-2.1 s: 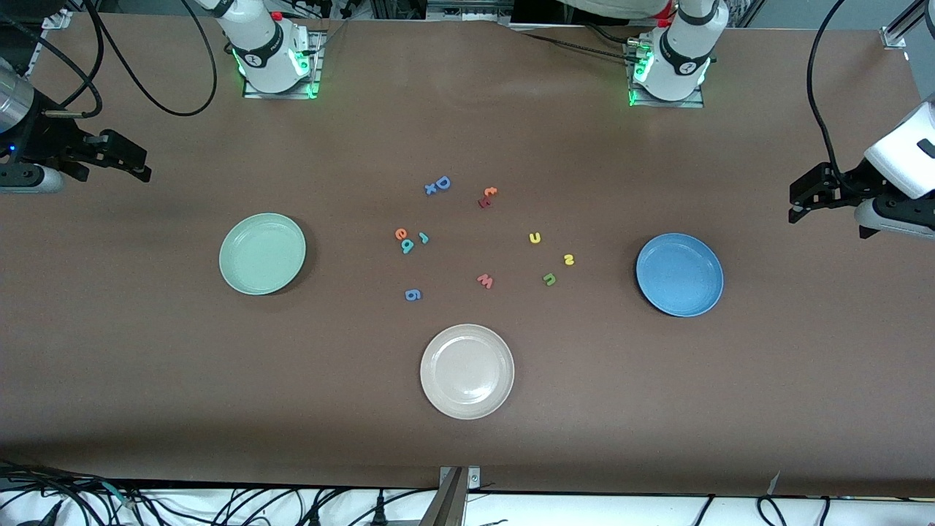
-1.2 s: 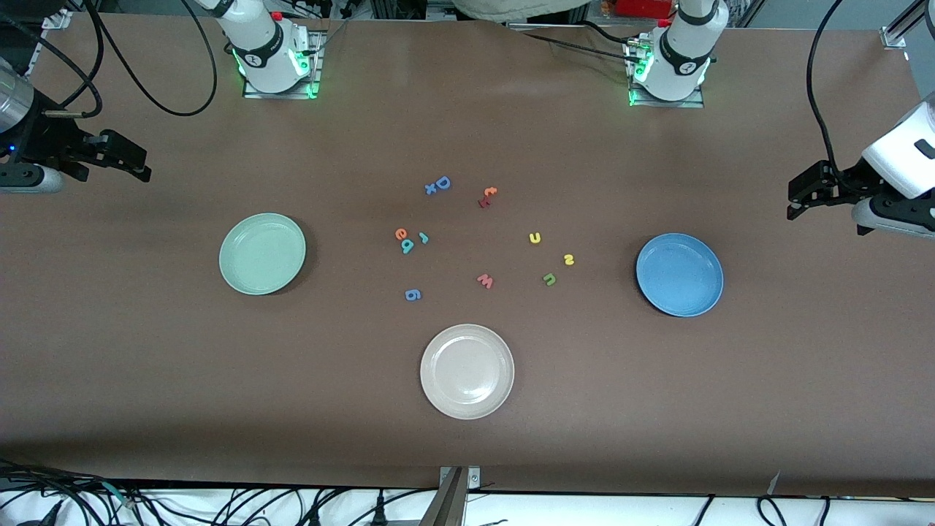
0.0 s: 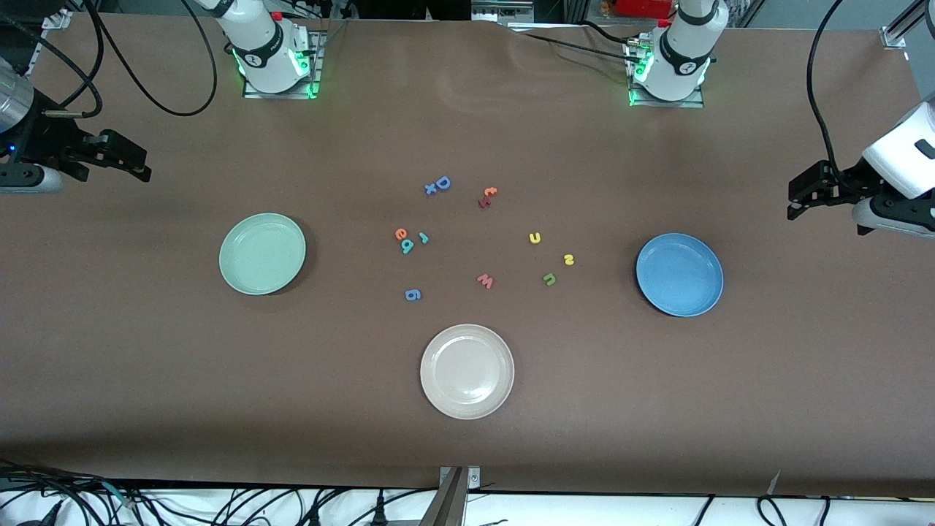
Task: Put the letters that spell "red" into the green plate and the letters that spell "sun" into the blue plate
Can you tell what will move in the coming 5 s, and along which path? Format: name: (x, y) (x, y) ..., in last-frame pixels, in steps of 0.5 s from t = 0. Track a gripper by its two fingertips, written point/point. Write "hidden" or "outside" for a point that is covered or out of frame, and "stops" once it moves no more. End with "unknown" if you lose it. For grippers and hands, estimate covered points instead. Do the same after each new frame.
robot's right gripper: (90, 177)/(147, 177) (90, 177)/(147, 177) (90, 177)/(147, 177) (90, 177)/(147, 177) (90, 177)/(147, 177) (90, 177)/(147, 177) (90, 177)/(147, 177) (90, 177)/(147, 177) (91, 176)/(147, 176) (119, 165)/(174, 164) (207, 183)/(259, 178)

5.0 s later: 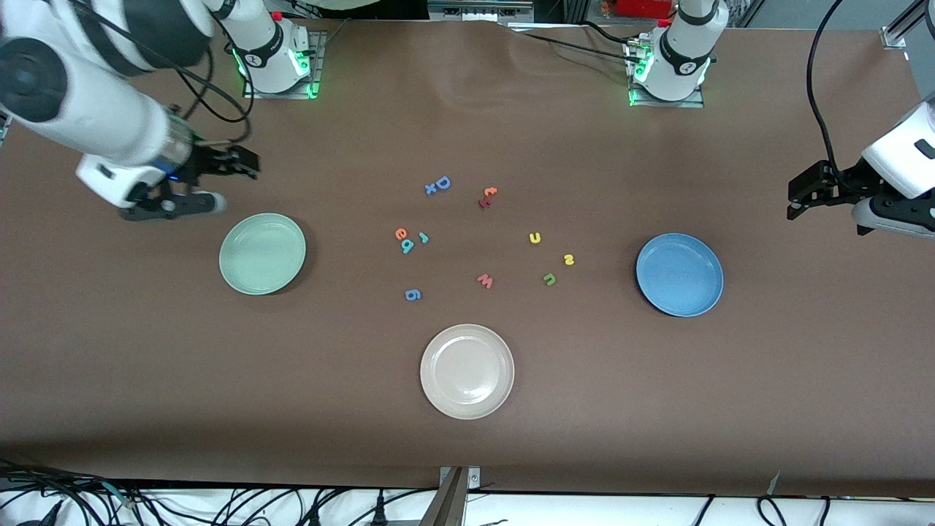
robot's left gripper: (791, 214)/(855, 227) (791, 214)/(855, 227) (782, 218)/(843, 231) (752, 233)/(807, 246) (675, 237)/(725, 245) (630, 244)/(672, 251) (587, 247)/(627, 250) (572, 247)/(608, 248) (555, 244)/(588, 241) (557, 246)/(584, 242) (555, 249)/(579, 246)
robot's right gripper: (201, 182)/(253, 176) (307, 214)/(354, 210) (364, 242)/(404, 239) (389, 247)/(421, 244) (393, 247)/(415, 245) (394, 249)/(415, 247) (395, 249)/(415, 247) (400, 248)/(414, 247) (401, 249)/(413, 248) (353, 260)/(366, 258) (274, 258)/(287, 255)

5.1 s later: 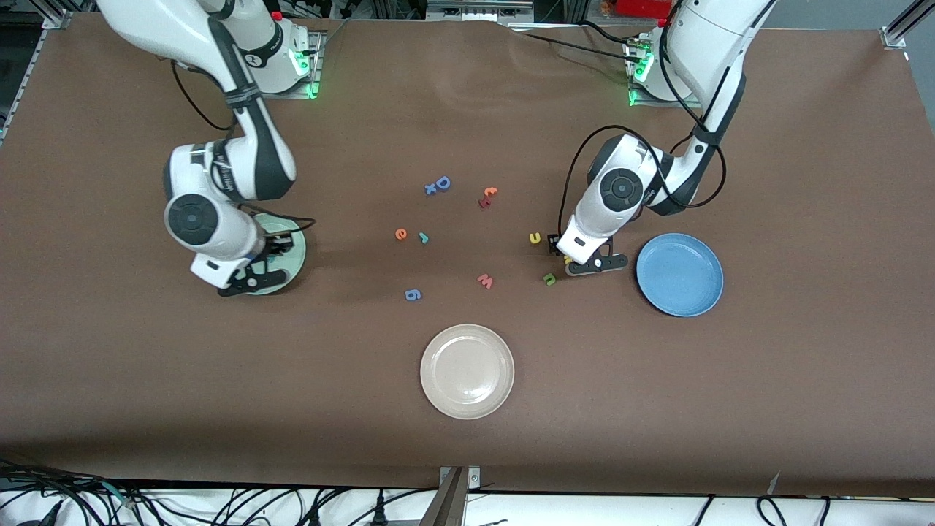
robot's left gripper: (556, 250)/(580, 247) (559, 252)/(582, 249) (558, 254)/(581, 251) (555, 257)/(578, 254) (565, 260)/(575, 259) (570, 263)/(579, 262) (616, 274)/(625, 274) (671, 283)/(681, 285) (672, 278)/(681, 280) (669, 278)/(682, 281) (653, 277)/(673, 282)
robot's right gripper: (266, 256)/(279, 253) (246, 250)/(258, 247) (241, 252)/(265, 246) (246, 250)/(279, 243) (295, 239)/(325, 238) (356, 232)/(384, 236) (392, 230)/(417, 234) (391, 229)/(409, 232) (390, 231)/(408, 235) stops

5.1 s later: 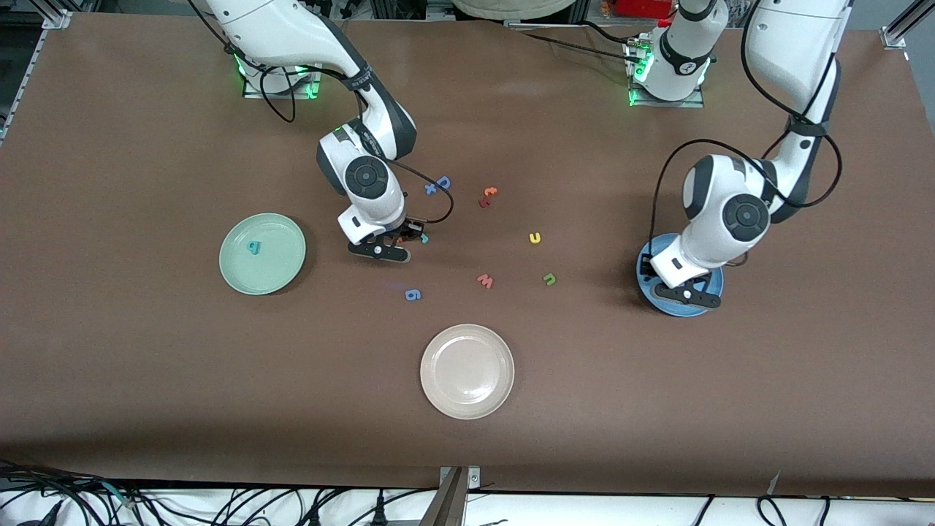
robot's left gripper: (647, 276)/(667, 281) (589, 268)/(610, 269) (560, 269)/(581, 271) (552, 269)/(571, 273) (548, 273)/(565, 280) (541, 271)/(558, 278) (543, 273)/(558, 282) (543, 273)/(557, 282) (545, 276)/(555, 282) (571, 293)/(580, 300) (637, 302)/(647, 308)
robot's right gripper: (392, 236)/(403, 237) (347, 238)/(359, 239) (267, 246)/(279, 245) (266, 244)/(277, 243) (260, 245)/(293, 242) (280, 248)/(316, 248) (328, 238)/(363, 244) (392, 226)/(416, 228) (418, 235)/(432, 234) stops

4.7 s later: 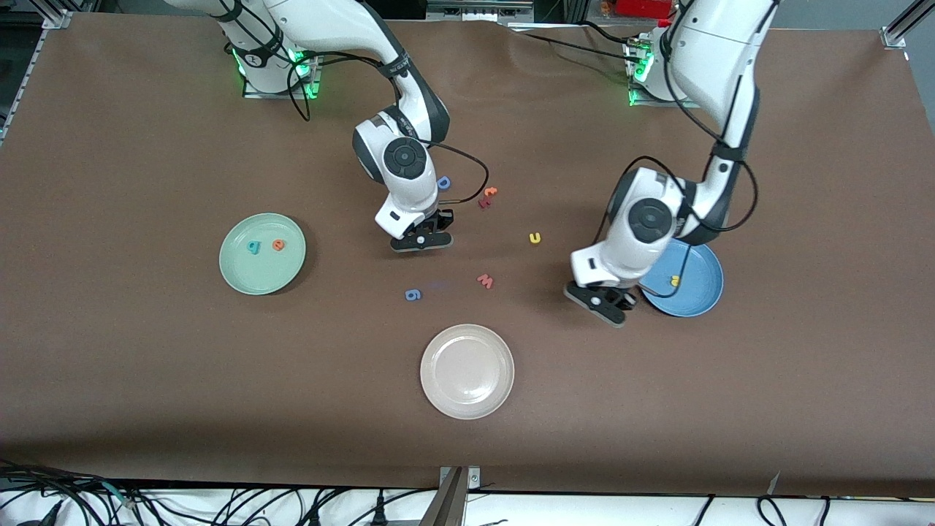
robot's left gripper: (590, 298)/(600, 305) (655, 300)/(664, 307) (677, 289)/(686, 296) (669, 281)/(688, 295) (637, 272)/(669, 292) (566, 254)/(602, 263) (554, 248)/(589, 245) (535, 237)/(568, 232) (525, 238)/(556, 232) stops
robot's right gripper: (418, 234)/(432, 233) (418, 237)/(431, 235) (417, 238)/(430, 237) (416, 240)/(429, 239) (418, 246)/(425, 245) (417, 248)/(424, 247) (366, 254)/(373, 252) (296, 256)/(304, 254) stops

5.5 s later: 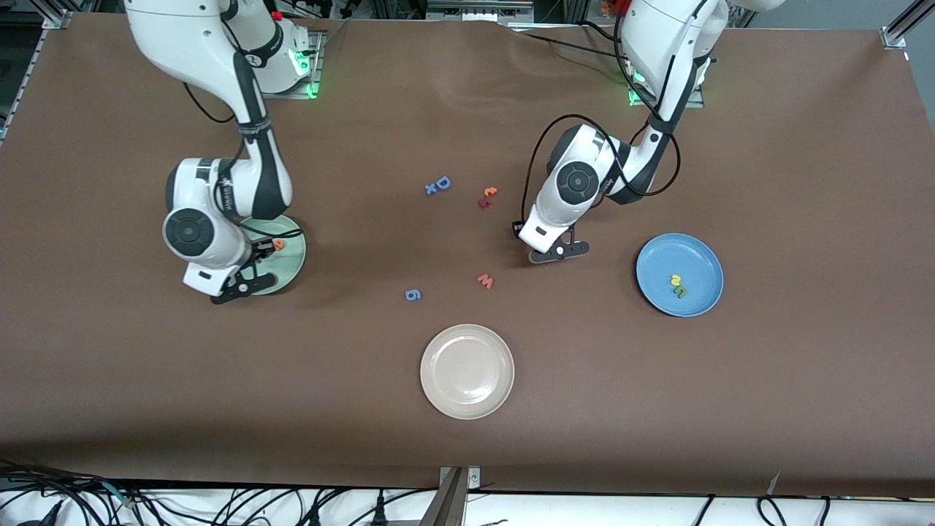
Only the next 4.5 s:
robot's left gripper: (524, 235)/(543, 231) (528, 234)/(537, 233) (540, 240)/(550, 239) (613, 254)/(624, 256) (675, 265)/(686, 268) (678, 269)/(689, 272) (673, 267)/(695, 275) (680, 269)/(722, 284) (715, 232)/(763, 249) (730, 225)/(788, 241)
robot's right gripper: (250, 262)/(258, 260) (250, 263)/(261, 259) (242, 265)/(279, 253) (243, 252)/(285, 244) (181, 227)/(228, 223) (132, 199)/(187, 196) (60, 173)/(116, 178) (70, 175)/(127, 178) (71, 180)/(128, 184) (76, 180)/(134, 182)

